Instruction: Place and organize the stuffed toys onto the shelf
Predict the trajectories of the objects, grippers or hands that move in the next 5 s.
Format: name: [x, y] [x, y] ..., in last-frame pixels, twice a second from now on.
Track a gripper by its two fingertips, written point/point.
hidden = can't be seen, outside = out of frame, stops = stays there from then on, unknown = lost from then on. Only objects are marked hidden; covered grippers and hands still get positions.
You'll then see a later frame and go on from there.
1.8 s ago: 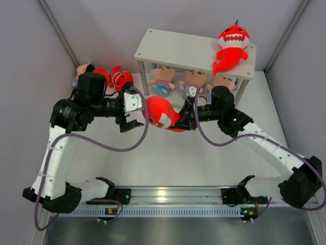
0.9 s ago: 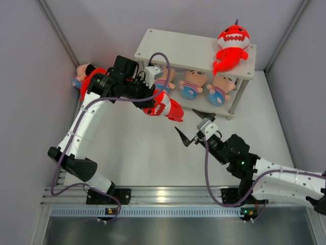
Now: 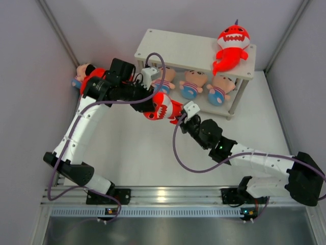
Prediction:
red shark plush: [162, 108] [165, 82] [174, 57] [193, 31] [199, 36] [194, 40] [201, 40] [204, 39] stops
red shark plush: hidden hidden [121, 80] [121, 80] [121, 80] [121, 80] [121, 80] [121, 80] [121, 78] [118, 87] [112, 107]
red shark plush: [94, 81] hidden hidden [94, 81] [94, 81] [94, 81] [94, 81] [94, 81] [93, 81] [88, 87] [85, 93]
robot's left gripper: [154, 109]/[155, 110] [126, 77]/[144, 89] [105, 84]/[126, 97] [116, 94]/[134, 107] [115, 95]/[133, 108] [116, 95]/[134, 109] [118, 94]/[135, 107] [106, 88]/[123, 94] [117, 75]/[131, 82] [123, 83]/[123, 83] [115, 104]/[115, 104]
robot's right gripper: [175, 112]/[176, 112] [171, 103]/[171, 103] [178, 60]/[179, 61] [186, 50]/[187, 50] [192, 52]/[196, 56] [189, 50]/[199, 60] [193, 45]/[204, 55] [207, 55]/[219, 58] [205, 69]/[223, 64] [201, 71]/[220, 65] [185, 99]/[197, 87]

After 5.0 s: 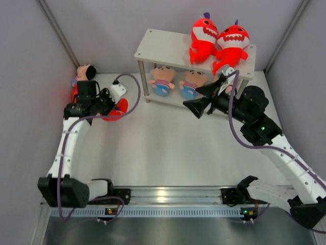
red shark plush: [111, 108] [111, 128] [118, 135] [118, 138] [117, 135] [128, 124] [143, 89] [142, 52] [143, 45] [150, 46] [155, 49]
robot's left gripper: [115, 107]/[115, 107] [109, 141]/[109, 141] [116, 148]/[116, 148] [118, 149]/[118, 149] [115, 141]/[115, 142] [109, 116]/[108, 134] [94, 89]/[115, 101] [109, 71]/[126, 78] [120, 53]/[135, 59] [139, 50]/[139, 51] [145, 51]/[145, 51]
robot's right gripper: [184, 101]/[196, 89] [170, 118]/[178, 103] [136, 131]/[134, 110] [132, 129]/[130, 120] [135, 126]/[135, 125] [146, 122]/[147, 121] [159, 96]/[160, 96] [156, 69]/[157, 69] [155, 64]/[156, 64] [152, 71]/[153, 71] [163, 82]/[181, 74]

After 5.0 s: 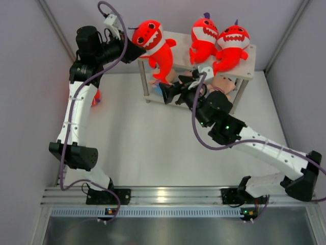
red shark plush: [154, 48] [159, 71] [161, 83] [164, 94] [164, 94] [165, 79] [169, 56] [170, 51] [175, 33] [173, 31] [168, 33]
robot's left gripper: [144, 49]/[145, 49] [149, 70]/[150, 71] [151, 84]/[152, 85] [152, 92]/[153, 93] [153, 93]/[153, 94] [137, 73]/[149, 90] [143, 68]/[154, 89] [158, 77]/[158, 77] [161, 60]/[162, 61] [168, 54]/[169, 55] [162, 49]/[167, 54]
robot's right gripper: [160, 82]/[178, 75] [172, 76]/[189, 55] [156, 80]/[169, 64] [173, 84]/[182, 67] [164, 83]/[165, 78] [171, 65]/[172, 65] [181, 46]/[182, 46] [177, 44]/[178, 44] [181, 35]/[197, 37] [234, 49]/[255, 49] [232, 62]/[254, 62]

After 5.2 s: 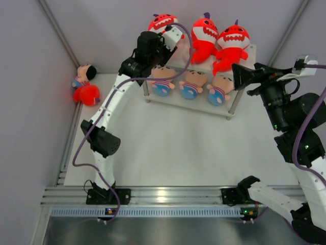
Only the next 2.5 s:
robot's left gripper: [162, 49]/[168, 54] [157, 40]/[173, 54] [125, 37]/[148, 51] [93, 121]/[111, 128] [102, 142]/[118, 149] [103, 139]/[119, 146]
robot's right gripper: [234, 62]/[255, 62] [229, 64]/[251, 63] [233, 98]/[255, 102] [229, 133]/[249, 139] [228, 135]/[247, 143] [228, 135]/[246, 143]

